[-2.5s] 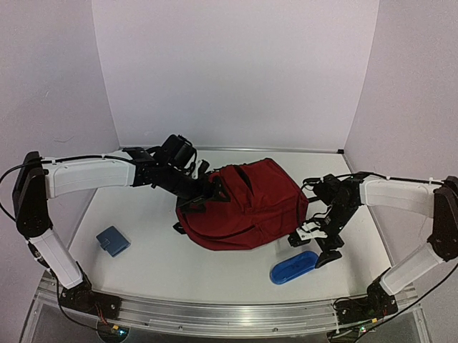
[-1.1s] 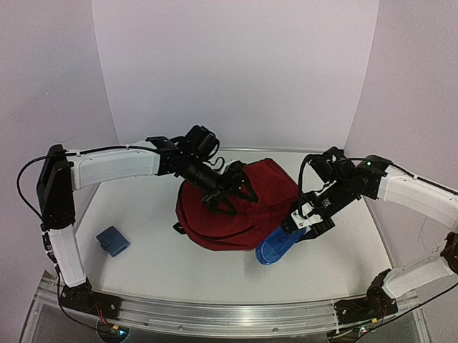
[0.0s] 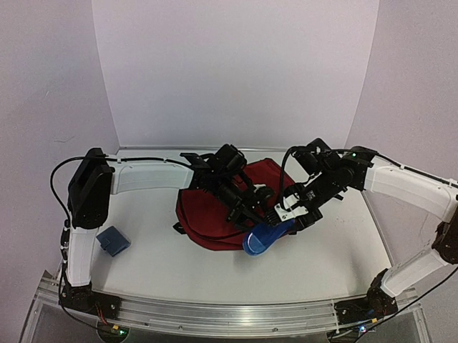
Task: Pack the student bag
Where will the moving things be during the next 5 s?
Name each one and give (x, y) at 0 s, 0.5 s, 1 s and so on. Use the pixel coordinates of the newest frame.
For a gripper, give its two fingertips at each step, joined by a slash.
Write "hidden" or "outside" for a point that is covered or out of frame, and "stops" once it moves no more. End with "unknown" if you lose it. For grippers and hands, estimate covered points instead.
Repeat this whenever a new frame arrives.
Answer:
blue oblong case: (268, 235) (253, 222) (233, 203) (219, 187) (229, 189) (238, 187) (246, 183) (248, 183) (248, 184) hidden hidden
robot's left gripper: (266, 234)/(273, 225) (246, 216)/(251, 206) (214, 186)/(220, 176) (215, 192)/(220, 183) (227, 188)/(231, 179) (236, 192)/(239, 183) (246, 177)/(249, 169) (243, 184)/(251, 168) (234, 188)/(241, 178) (257, 187)/(262, 180) (203, 191)/(226, 173)
robot's right gripper: (283, 231)/(273, 212) (277, 204)/(276, 173) (244, 167)/(257, 157) (244, 177)/(249, 175) (247, 176)/(247, 176) (245, 172)/(245, 172) (245, 172)/(245, 172) (246, 171)/(246, 171) (247, 172)/(247, 172) (250, 170)/(250, 170) (252, 173)/(252, 173)

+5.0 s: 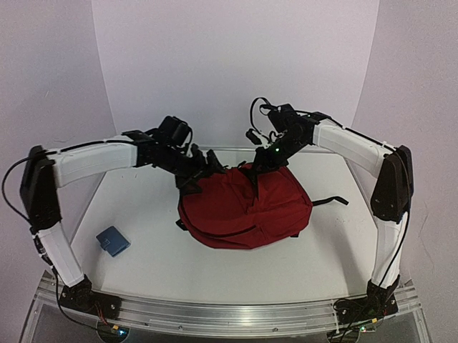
small blue wallet: (113, 241) (113, 241) (113, 241) (113, 241) (118, 239) (136, 204) (182, 179) (234, 177) (249, 181) (253, 184) (254, 185)
robot's left gripper: (203, 191)/(226, 173) (102, 259)/(120, 232) (98, 267)/(110, 239) (105, 266)/(119, 240) (116, 250)/(124, 238) (128, 217)/(129, 217) (173, 178)/(173, 177) (232, 175)/(233, 174) (247, 185)/(247, 184) (248, 192)/(249, 192) (250, 194)/(250, 193)
robot's right gripper: (252, 173)/(252, 173) (251, 174)/(251, 174) (251, 175)/(251, 175) (252, 174)/(252, 174) (254, 173)/(254, 173) (255, 172)/(255, 172) (258, 167)/(258, 167) stops

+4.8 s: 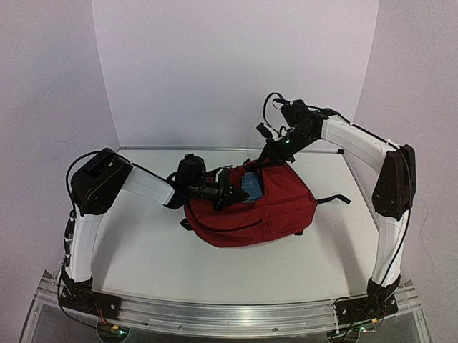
small blue wallet: (252, 187) (255, 183) (250, 187) (250, 187) (251, 189) (252, 187) (259, 179) (260, 179) (256, 189) (255, 187) (255, 185)
robot's left gripper: (248, 197)/(248, 196) (254, 180)/(254, 179) (243, 195)/(243, 195) (238, 198)/(244, 189) (244, 196)/(251, 188) (250, 195)/(250, 194) (261, 174)/(261, 174) (264, 178)/(264, 178) (250, 194)/(255, 186) (240, 193)/(246, 186) (250, 188)/(254, 181)

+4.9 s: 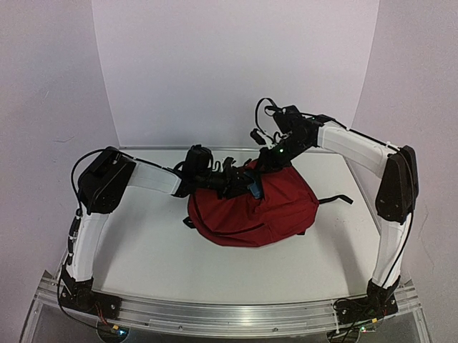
robot's left gripper: (248, 190)/(253, 182) (248, 187)/(252, 181) (246, 183)/(251, 175) (245, 191)/(250, 183) (250, 183)/(253, 178) (250, 185)/(251, 183) (252, 182)/(252, 180) (260, 179)/(260, 177) (264, 181)/(265, 179) (253, 189)/(259, 179) (232, 191)/(242, 183)
robot's right gripper: (254, 173)/(254, 173) (255, 173)/(255, 173) (255, 173)/(255, 173) (255, 173)/(255, 173) (255, 173)/(255, 173) (254, 170)/(254, 170) (253, 168)/(253, 168) (253, 168)/(253, 168) (254, 168)/(254, 168) (259, 181)/(260, 181) (261, 184)/(262, 184)

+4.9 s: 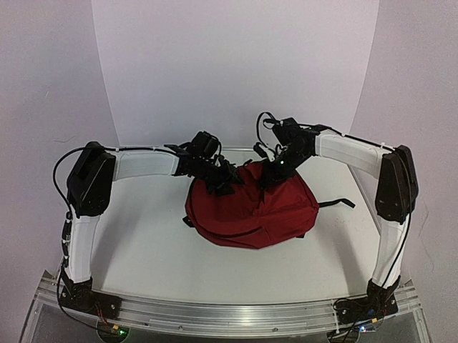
red backpack: (250, 206) (250, 206) (250, 206) (249, 208) (248, 209) (248, 209) (248, 209) (249, 209) (247, 211) (243, 215) (233, 214)
robot's left gripper: (234, 192)/(244, 184) (238, 183)/(249, 176) (236, 191)/(242, 189) (234, 194)/(235, 194) (233, 187)/(240, 184) (244, 187)/(254, 184) (242, 189)/(256, 186) (243, 191)/(248, 190) (220, 201)/(220, 201) (215, 201)/(228, 197) (205, 193)/(218, 186)
robot's right gripper: (261, 184)/(262, 184) (262, 183)/(262, 183) (263, 181)/(263, 181) (262, 183)/(262, 183) (262, 185)/(262, 185) (262, 185)/(262, 185) (262, 184)/(262, 184) (262, 183)/(262, 183) (256, 188)/(256, 188) (246, 190)/(246, 190) (235, 191)/(235, 191)

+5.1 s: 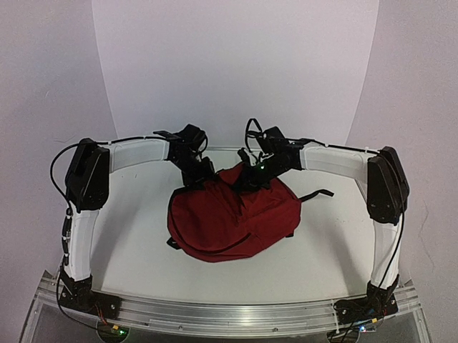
red backpack: (232, 214) (231, 214) (231, 214) (231, 214) (229, 217) (228, 218) (228, 219) (228, 219) (228, 219) (233, 227) (223, 220)
robot's left gripper: (205, 189)/(218, 182) (215, 190)/(229, 184) (215, 187)/(230, 182) (219, 192)/(228, 189) (215, 195)/(216, 195) (215, 190)/(215, 190) (198, 180)/(212, 171) (199, 166)/(212, 160) (169, 220)/(190, 208) (176, 242)/(181, 239) (193, 162)/(202, 155)
robot's right gripper: (234, 190)/(234, 190) (230, 189)/(230, 189) (230, 188)/(230, 188) (233, 188)/(233, 188) (236, 189)/(236, 189) (233, 193)/(233, 193) (228, 200)/(237, 199) (237, 178)/(248, 174) (244, 159)/(259, 159) (246, 180)/(256, 184) (254, 220)/(263, 221)

